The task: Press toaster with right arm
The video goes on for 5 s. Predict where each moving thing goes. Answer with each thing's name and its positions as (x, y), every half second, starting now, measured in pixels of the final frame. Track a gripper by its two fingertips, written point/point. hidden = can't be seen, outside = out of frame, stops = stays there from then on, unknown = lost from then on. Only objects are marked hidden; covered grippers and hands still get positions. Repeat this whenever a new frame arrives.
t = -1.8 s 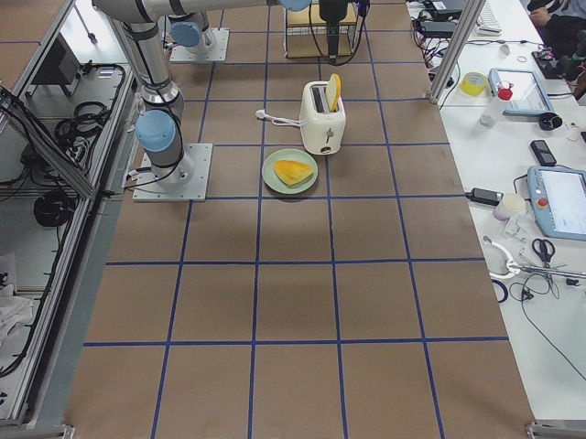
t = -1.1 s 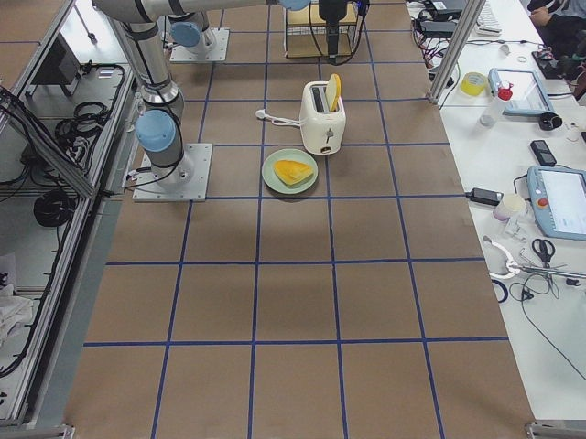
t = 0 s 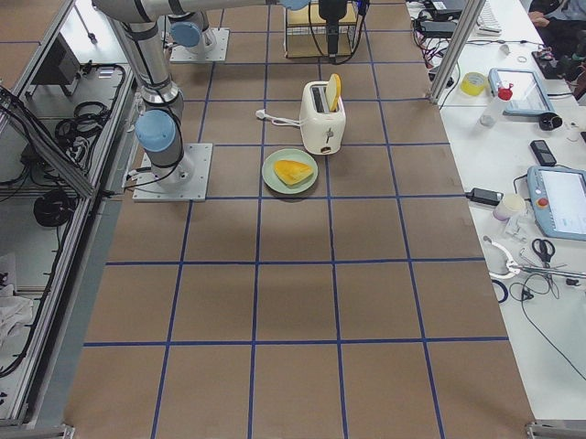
black robot gripper: (332, 61)/(332, 59) (332, 62)/(332, 60) (333, 60)/(333, 58) (334, 58)/(334, 56) (338, 62)/(338, 60) (347, 81)/(347, 79) (350, 110)/(350, 108) (346, 127)/(346, 124) (341, 134)/(341, 131) (338, 133)/(338, 131) (335, 132)/(335, 130)

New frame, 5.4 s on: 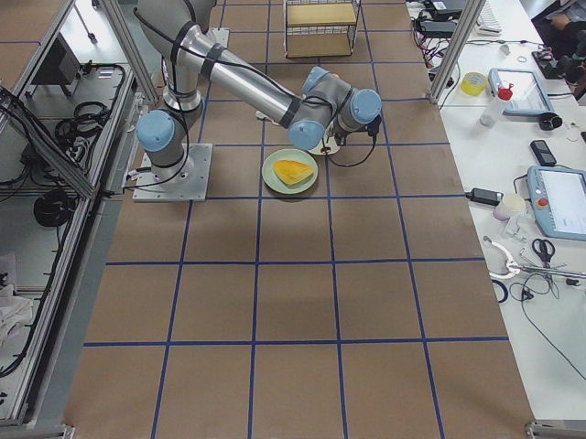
black robot gripper: (333, 132)/(333, 129) (333, 134)/(333, 131) (332, 137)/(332, 134) (332, 140)/(332, 137) (332, 143)/(332, 140) (331, 145)/(331, 142) (332, 144)/(332, 142) (334, 142)/(334, 139) (336, 139)/(336, 136) (338, 135)/(338, 132) (341, 125)/(341, 122)

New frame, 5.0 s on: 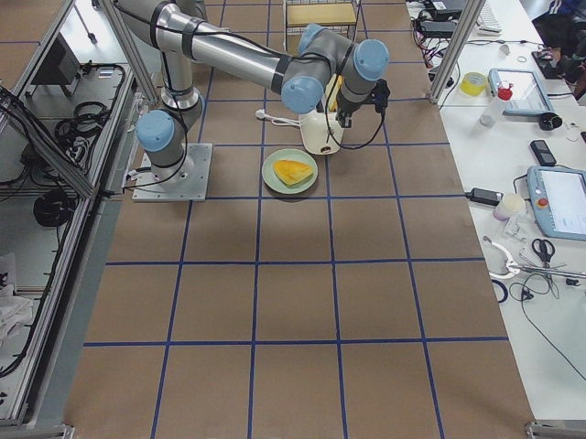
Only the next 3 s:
black robot gripper: (342, 127)/(342, 124) (336, 104)/(336, 102) (331, 82)/(331, 80) (328, 75)/(328, 73) (331, 75)/(331, 73) (335, 77)/(335, 75) (338, 78)/(338, 76)

